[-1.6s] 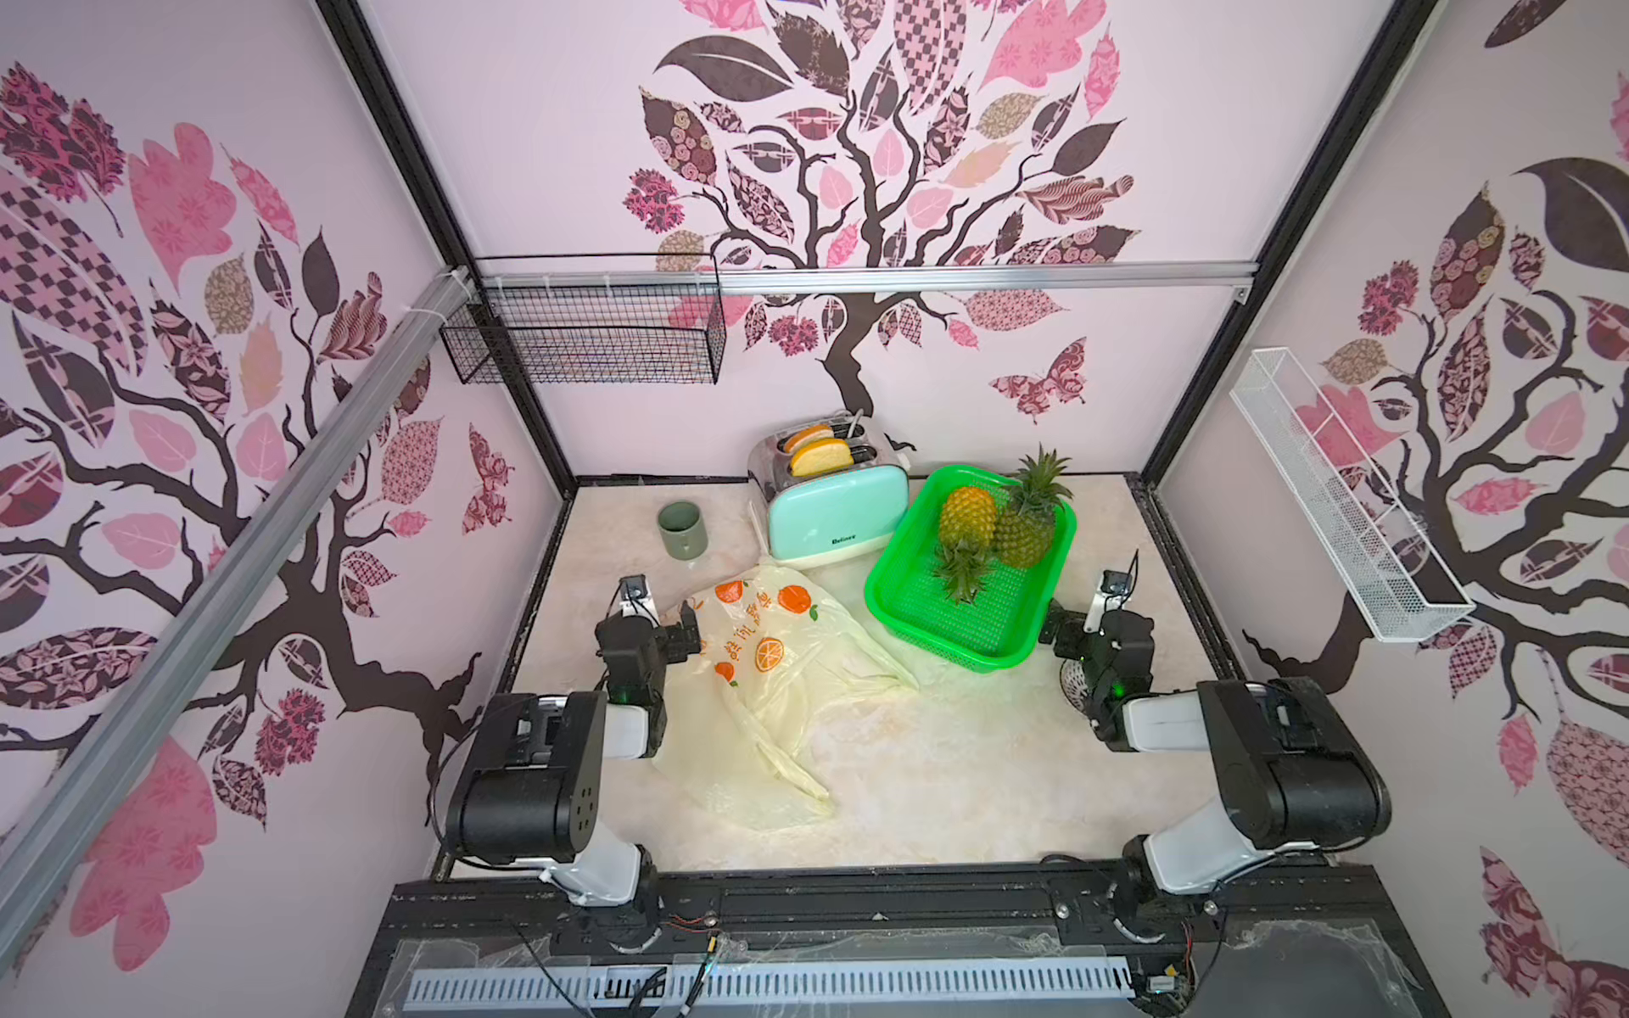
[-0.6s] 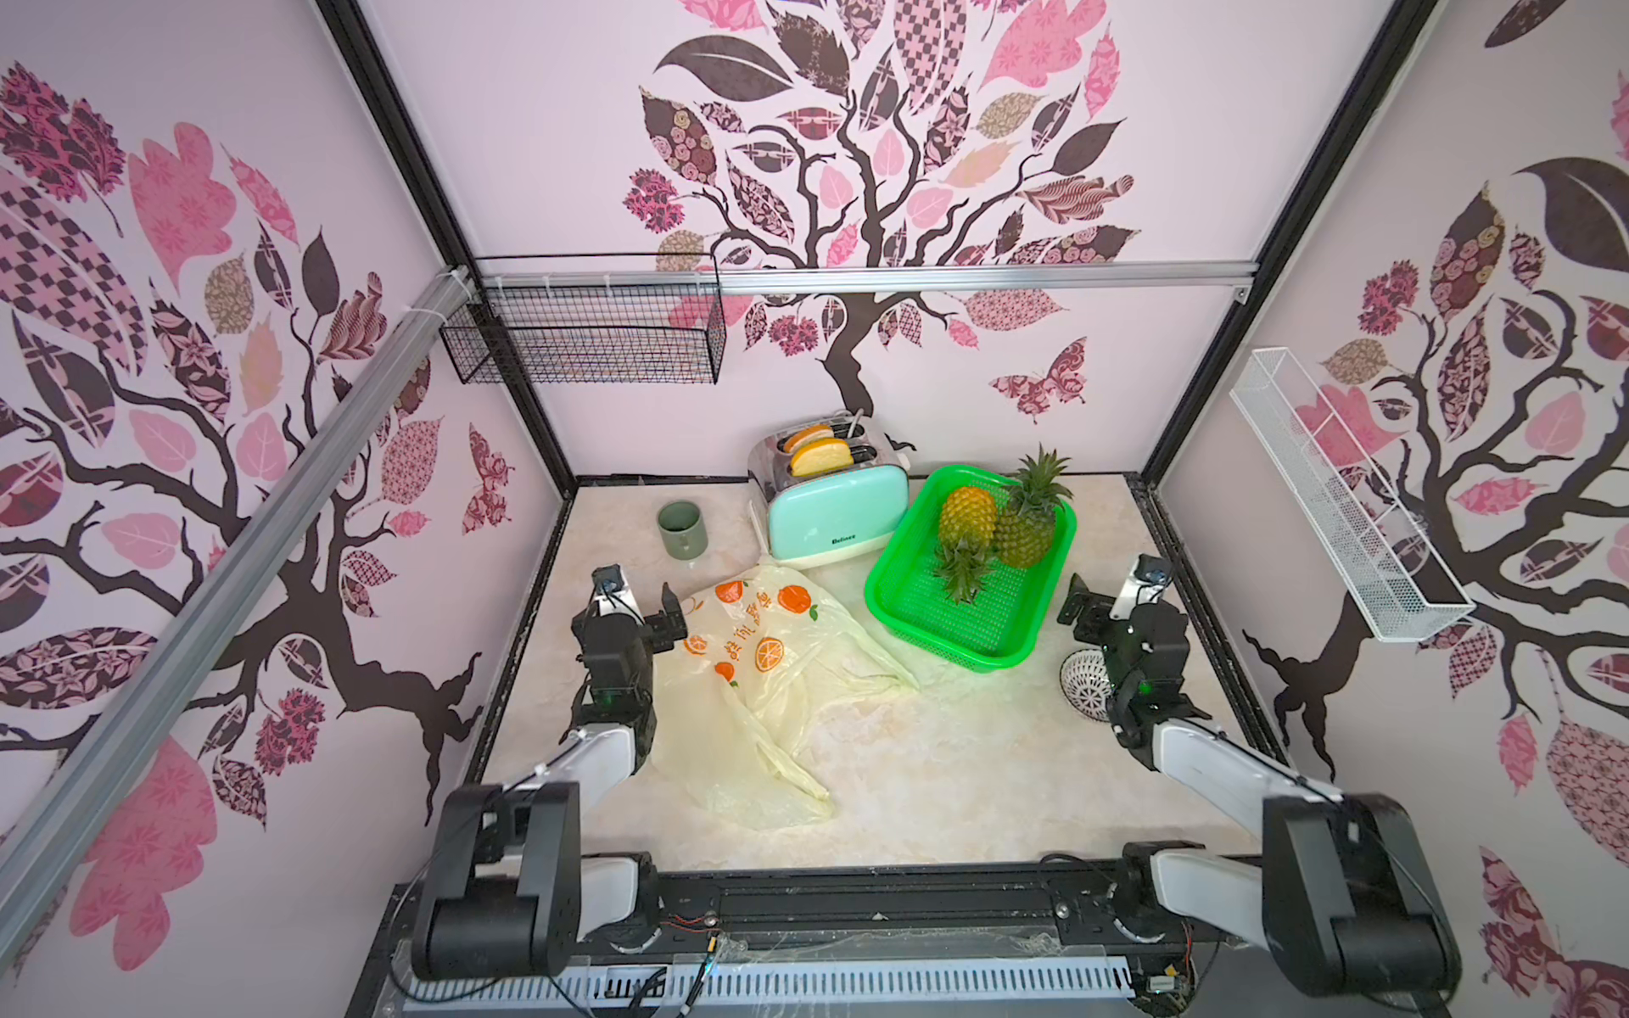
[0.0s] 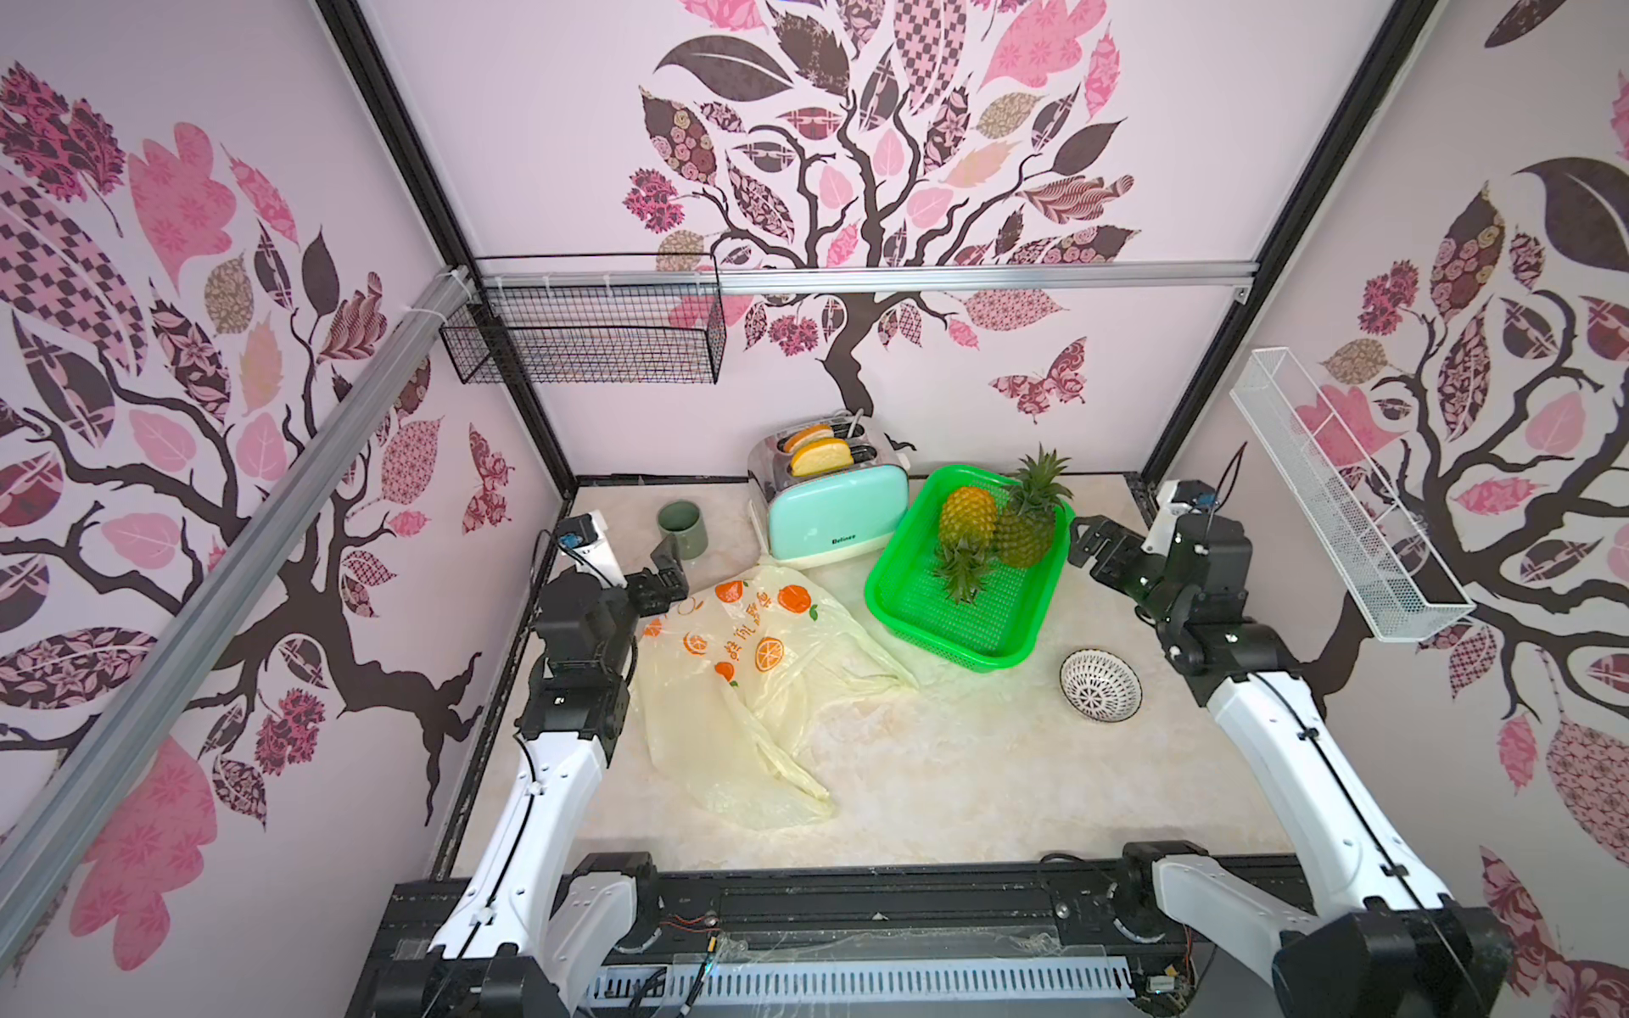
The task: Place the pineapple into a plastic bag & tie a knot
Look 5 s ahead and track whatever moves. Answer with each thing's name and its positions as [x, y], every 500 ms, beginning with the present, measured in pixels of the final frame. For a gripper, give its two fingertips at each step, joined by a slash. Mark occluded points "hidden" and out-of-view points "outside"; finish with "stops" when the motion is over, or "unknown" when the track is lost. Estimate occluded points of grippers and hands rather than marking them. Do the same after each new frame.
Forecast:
pale yellow plastic bag with orange print: [758, 687] [758, 687] [758, 687] [758, 687] [758, 687] [749, 681] [751, 671] [746, 661] stops
robot's left gripper: [608, 549]/[672, 535] [705, 558]/[763, 560] [776, 638]/[833, 654] [762, 778]/[828, 794] [777, 785]/[839, 819] [787, 786]/[798, 795] [779, 724]/[780, 725] [747, 711]/[748, 711] [718, 717]/[719, 717] [702, 722]/[703, 722] [689, 735]/[710, 729]
robot's right gripper: [1073, 523]/[1129, 547] [960, 543]/[1017, 544] [952, 592]/[1010, 586] [917, 656]/[974, 638] [922, 687]/[981, 670] [926, 687]/[985, 670] [900, 700]/[950, 670] [841, 684]/[892, 663] [840, 662]/[884, 645] [859, 670]/[879, 660] [863, 629]/[864, 629]

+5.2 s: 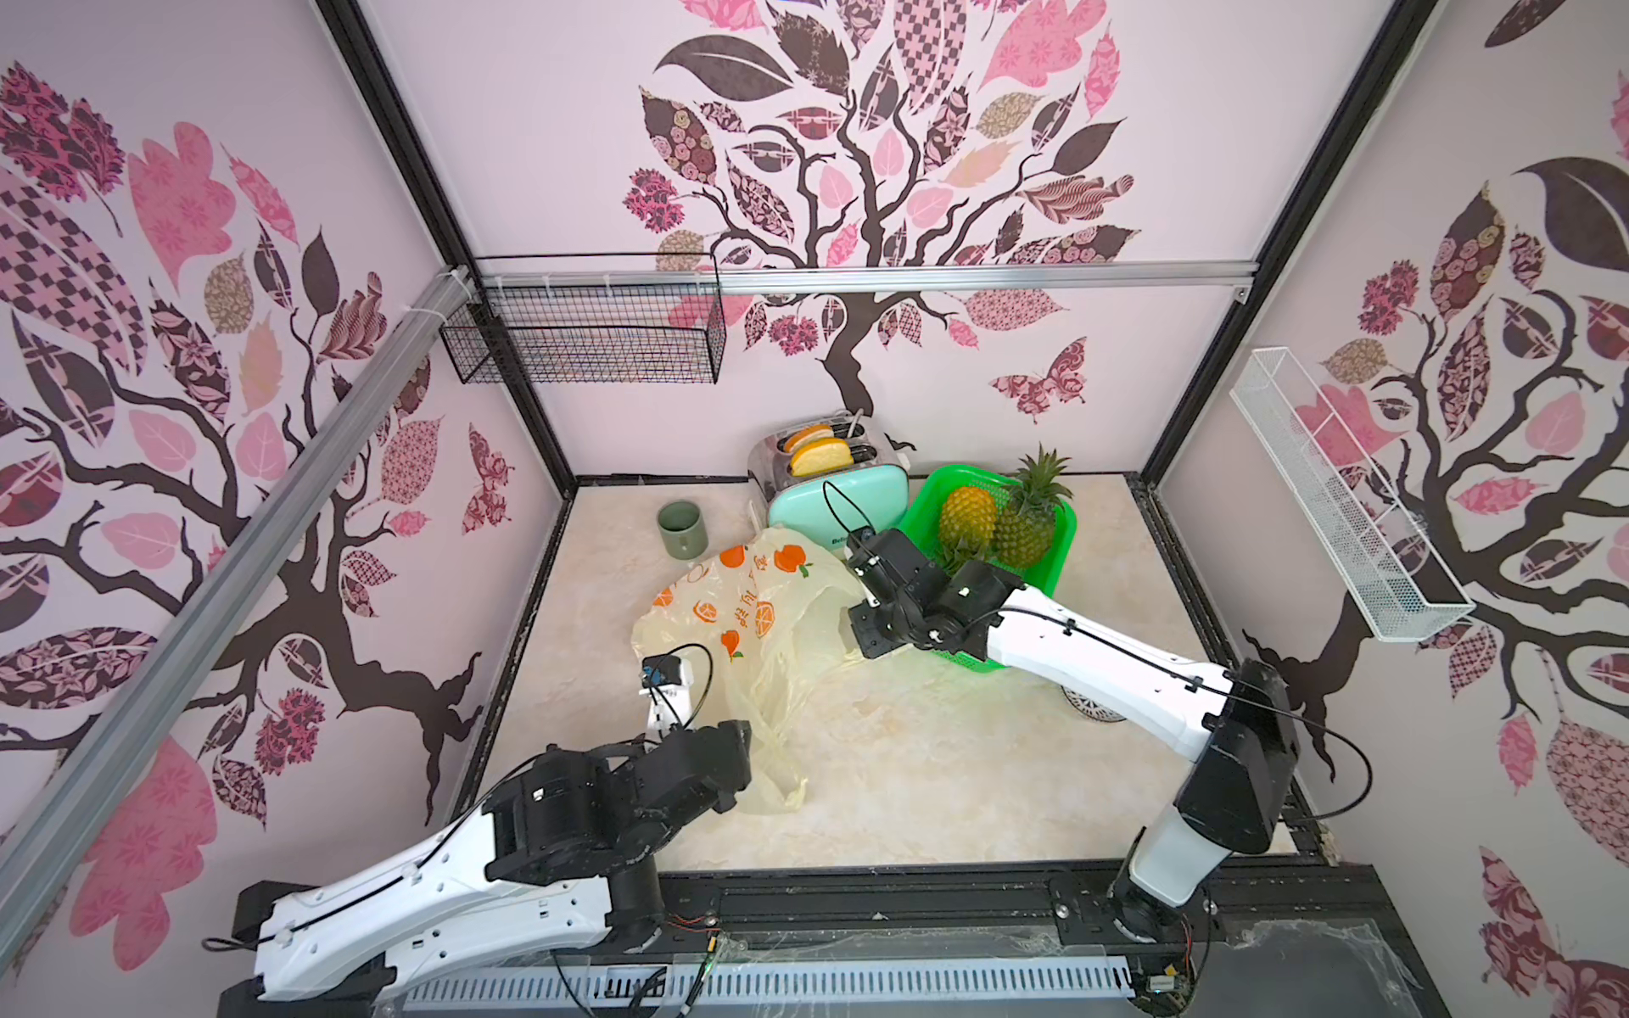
pale yellow plastic bag with orange print: [748, 652] [761, 652] [761, 658] [761, 665] [761, 667] [777, 659] [784, 653] [788, 647] [791, 646] [826, 661] [827, 659]
robot's left gripper: [698, 735]/[750, 727] [784, 748]/[846, 760] [785, 768]/[851, 799] [805, 778]/[864, 822] [792, 759]/[836, 801] [782, 742]/[818, 780] [800, 760]/[854, 809] [810, 740]/[857, 789] [812, 735]/[813, 735] [782, 678]/[783, 679] [777, 656]/[777, 656]
robot's right gripper: [869, 619]/[869, 618] [882, 618]/[882, 618] [883, 632]/[884, 632] [870, 644]/[871, 644] [870, 643]/[871, 643] [891, 624]/[891, 624] [888, 601]/[889, 601] [888, 608]/[888, 608] [905, 623]/[905, 623] [930, 656]/[930, 656] [909, 661]/[952, 648]

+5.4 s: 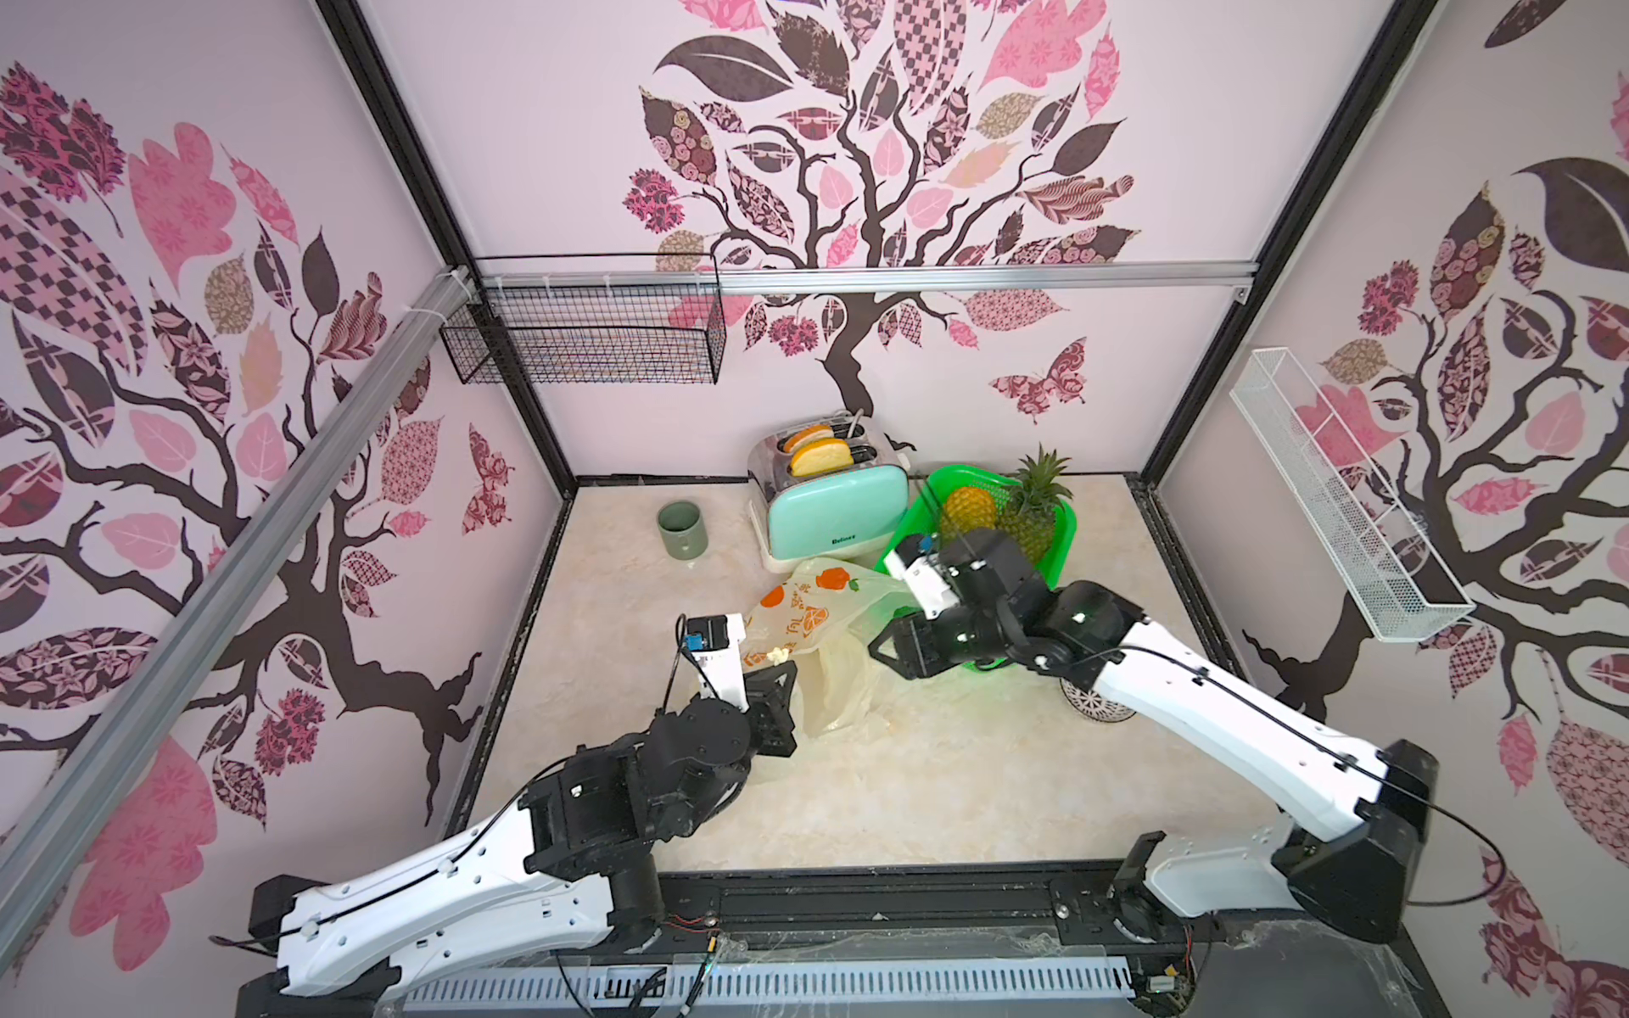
pale yellow plastic bag with orange print: [820, 654] [808, 660] [804, 664] [814, 668] [822, 669] [831, 667] [837, 670] [837, 674] [835, 679] [830, 684] [824, 690]
robot's left gripper: [794, 667]/[795, 667] [805, 670]/[806, 670] [806, 673]/[806, 673] [823, 702]/[824, 702] [814, 702]/[814, 702] [826, 691]/[827, 691] [837, 691]/[838, 691] [828, 693]/[829, 693] [822, 692]/[823, 693] [801, 708]/[802, 708] [793, 715]/[794, 715]
robot's right gripper: [870, 650]/[894, 640] [838, 709]/[846, 707] [832, 705]/[853, 699] [793, 635]/[815, 630] [859, 571]/[891, 568] [999, 539]/[1055, 546] [1012, 484]/[1075, 487] [1006, 467]/[1066, 468] [1022, 485]/[1058, 487] [1035, 485]/[1041, 486] [1062, 452]/[1071, 453]

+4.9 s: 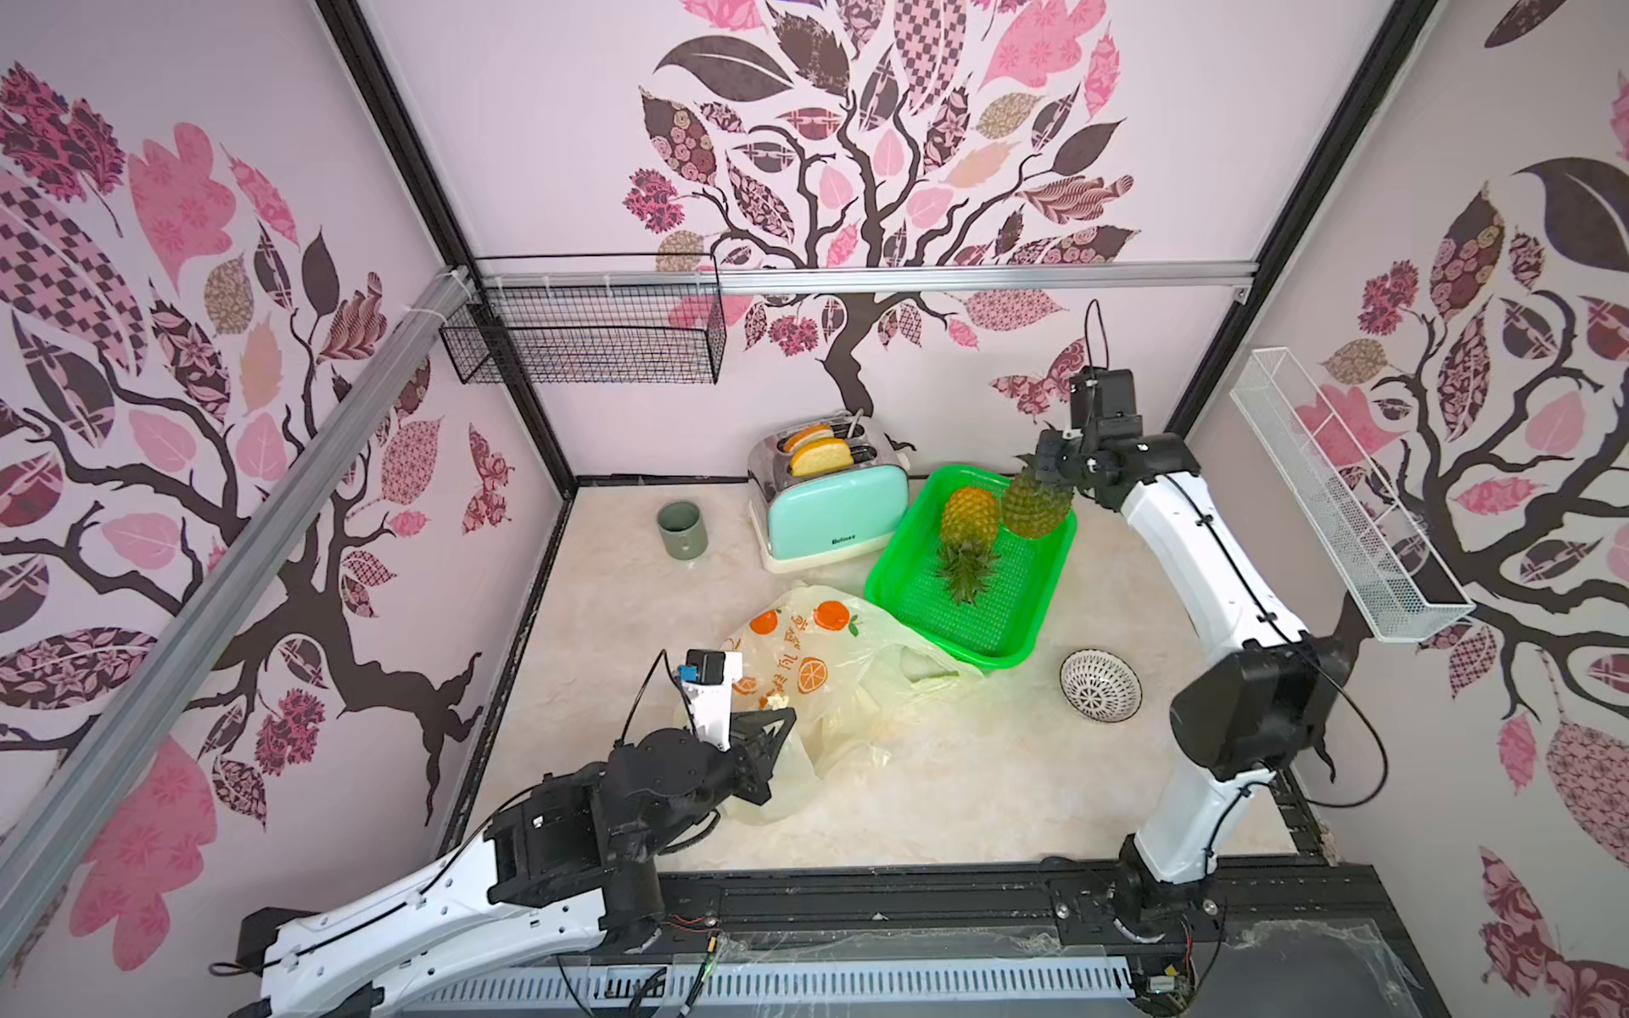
pale yellow plastic bag with orange print: [825, 690] [822, 690] [812, 690] [803, 692] [791, 692] [772, 699] [764, 720] [758, 743] [744, 740] [748, 749] [762, 745]
greenish pineapple: [1041, 491] [985, 517] [893, 646] [880, 694] [882, 677] [874, 689] [841, 701] [804, 710] [769, 713] [771, 713] [801, 717]
robot's left gripper: [795, 714]/[796, 715] [788, 714]/[789, 714] [803, 710]/[803, 710] [826, 698]/[827, 698] [811, 696]/[811, 697] [817, 695]/[817, 695] [835, 696]/[835, 697] [827, 688]/[828, 689] [849, 675]/[850, 676] [847, 692]/[848, 693] [822, 699]/[822, 699]
robot's right gripper: [1057, 454]/[1065, 455] [1011, 486]/[1019, 486] [914, 616]/[920, 614] [905, 655]/[911, 654] [907, 626]/[913, 625] [895, 663]/[901, 660] [859, 615]/[864, 616] [835, 695]/[840, 696] [806, 686]/[812, 687] [803, 704]/[808, 702] [827, 720]/[865, 697]

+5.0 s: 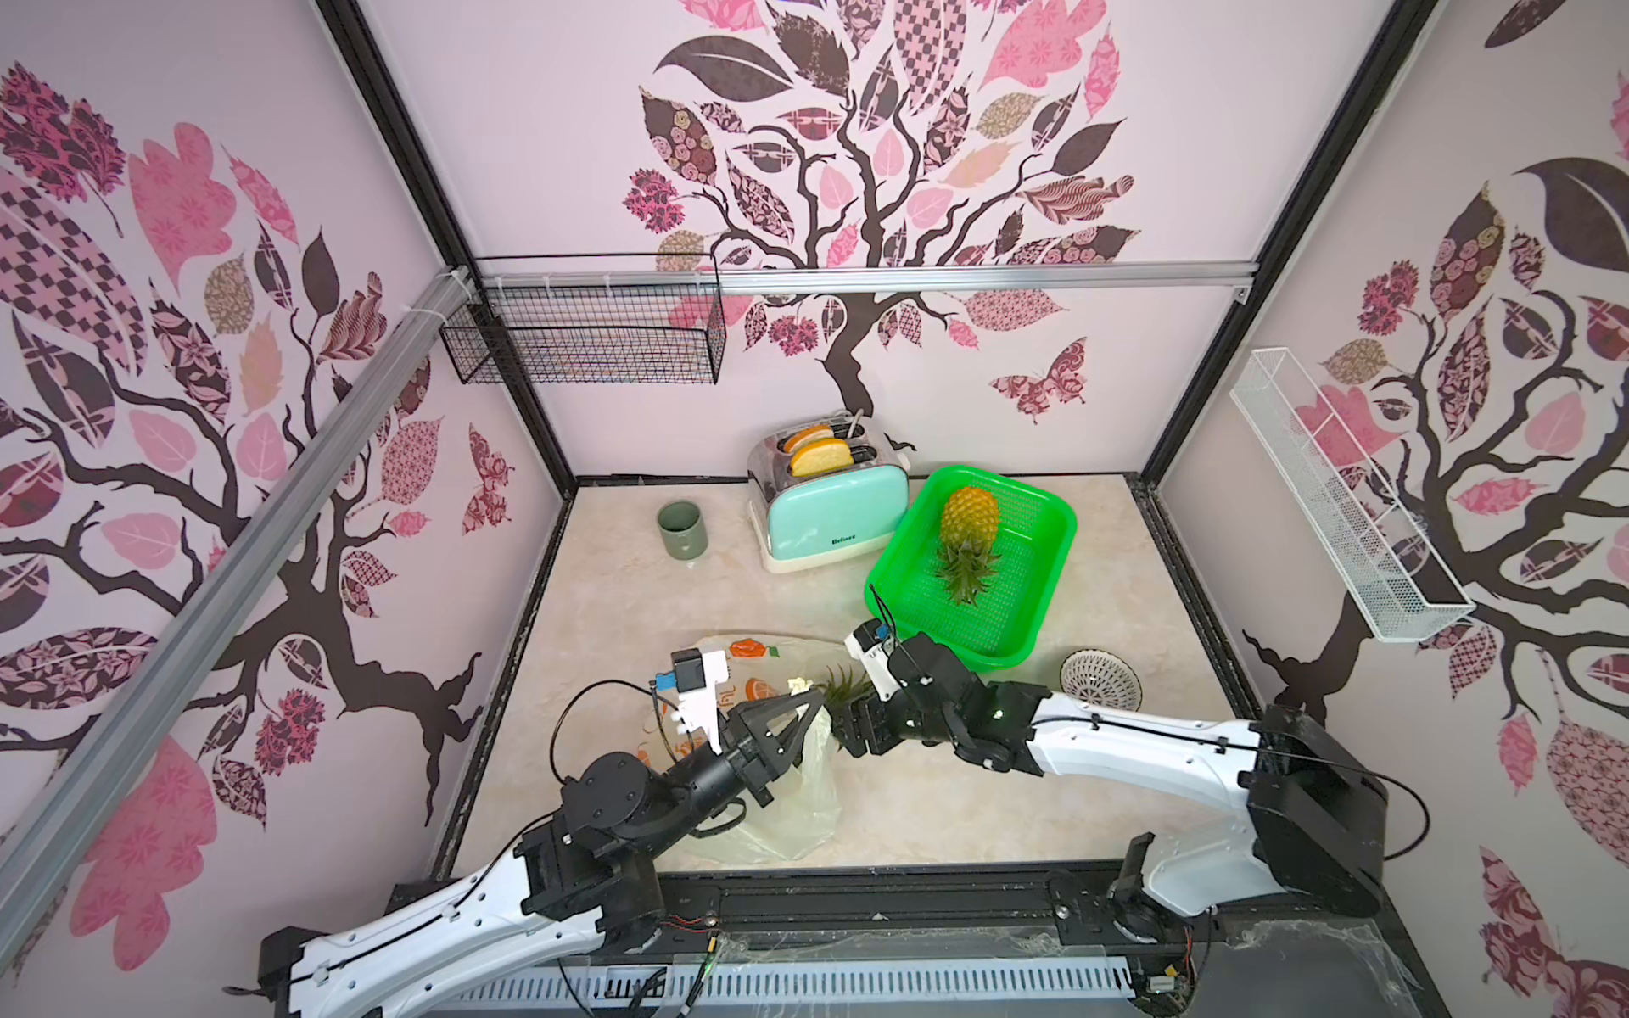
pale yellow plastic bag with orange print: [761, 746] [776, 736] [774, 741] [774, 737] [800, 714] [864, 671] [867, 655] [892, 660] [908, 666] stops
greenish pineapple: [799, 715] [825, 748] [825, 758] [821, 751] [832, 712] [878, 662] [865, 666] [890, 672] [899, 672] stops
robot's left gripper: [823, 698]/[824, 698] [806, 721]/[807, 722] [788, 736]/[788, 737] [786, 739]/[786, 739] [773, 670]/[773, 670] [734, 613]/[734, 613] [785, 665]/[786, 665] [790, 669]/[791, 670] [824, 668]/[824, 668] [809, 662]/[810, 662] [811, 663]/[812, 663]
robot's right gripper: [824, 720]/[860, 698] [896, 672]/[939, 647] [904, 717]/[941, 696] [904, 715]/[921, 708] [911, 606]/[912, 605] [943, 547]/[944, 547] [942, 544]/[943, 543] [973, 567]/[973, 567] [981, 577]/[1036, 550] [1019, 461]/[1091, 459] [993, 508]/[1049, 514]

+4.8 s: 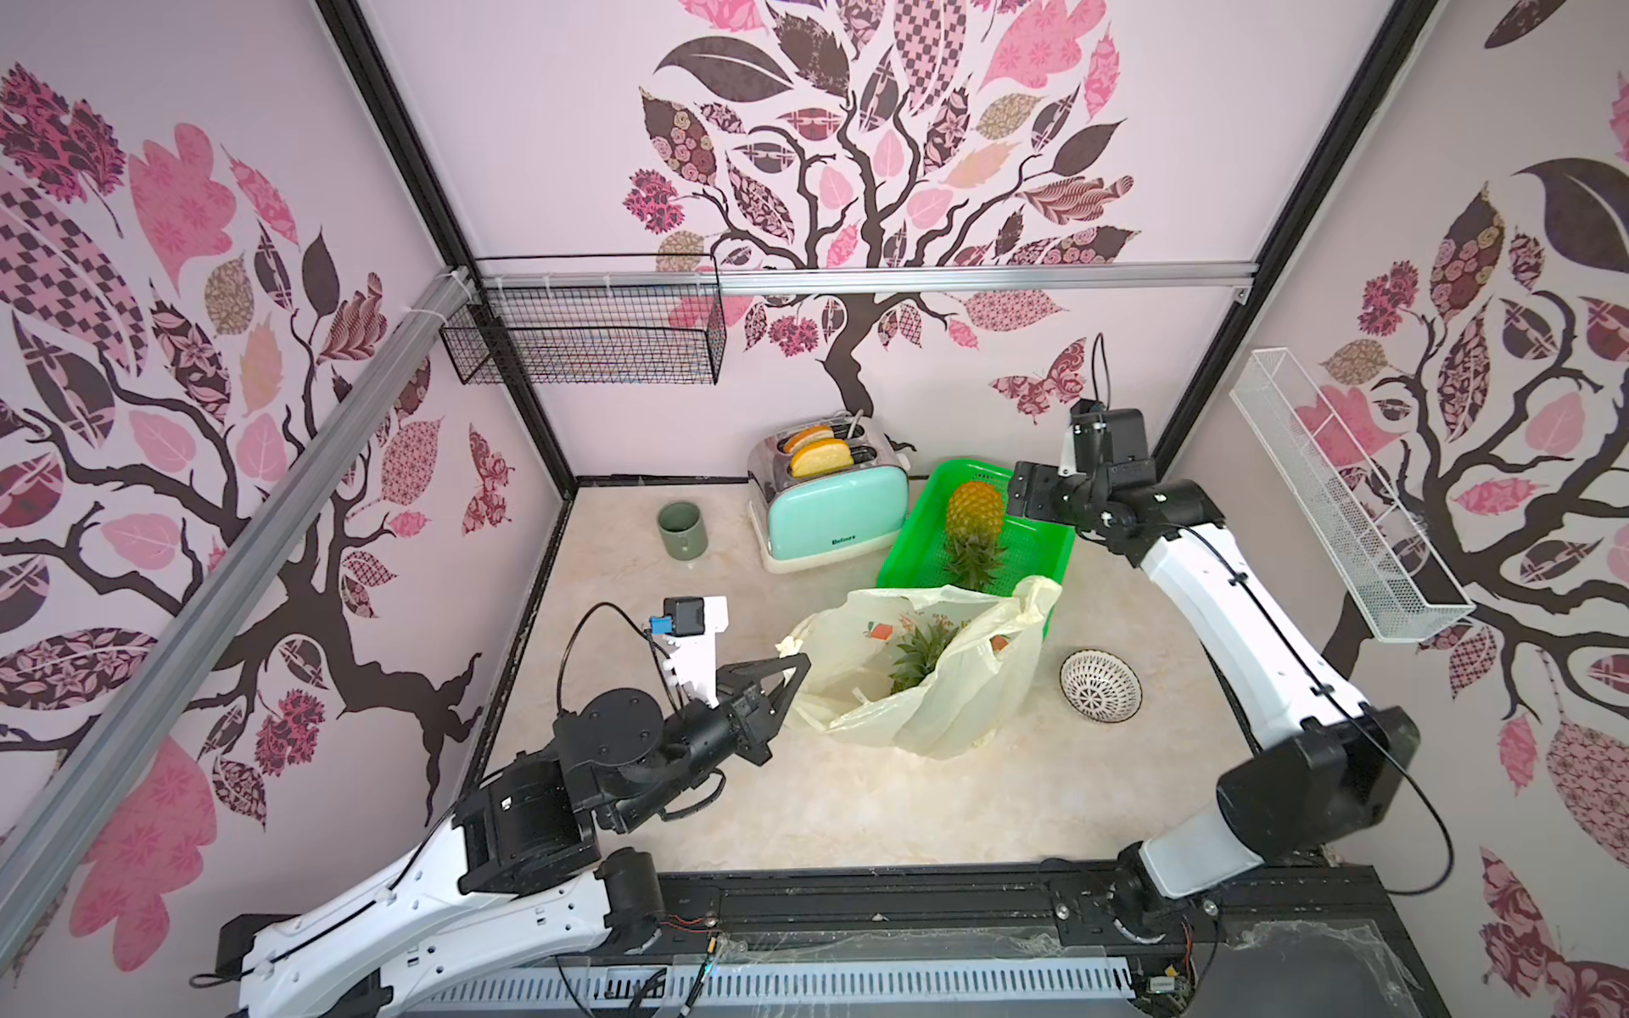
yellow pineapple: [972, 534] [972, 534] [972, 534] [975, 530] [986, 514] [1008, 480] [1049, 413] [1031, 416] [955, 549] [932, 647] [909, 674]
robot's left gripper: [811, 661]/[812, 661] [812, 661]/[813, 661] [822, 660]/[823, 660] [824, 662]/[825, 662] [824, 662]/[825, 662] [824, 661]/[825, 661] [825, 658]/[825, 658] [831, 648]/[832, 649] [826, 638]/[826, 638] [835, 634]/[835, 635] [858, 647]/[859, 647]
robot's right gripper: [1008, 485]/[1068, 492] [974, 529]/[1031, 540] [948, 564]/[1001, 578] [947, 570]/[983, 580] [967, 569]/[974, 571] [994, 522]/[1001, 525] [1055, 476]/[1063, 479] [1026, 506]/[1036, 502] [1006, 645]/[1013, 636] [1015, 718]/[1021, 710] [972, 732]/[979, 725]

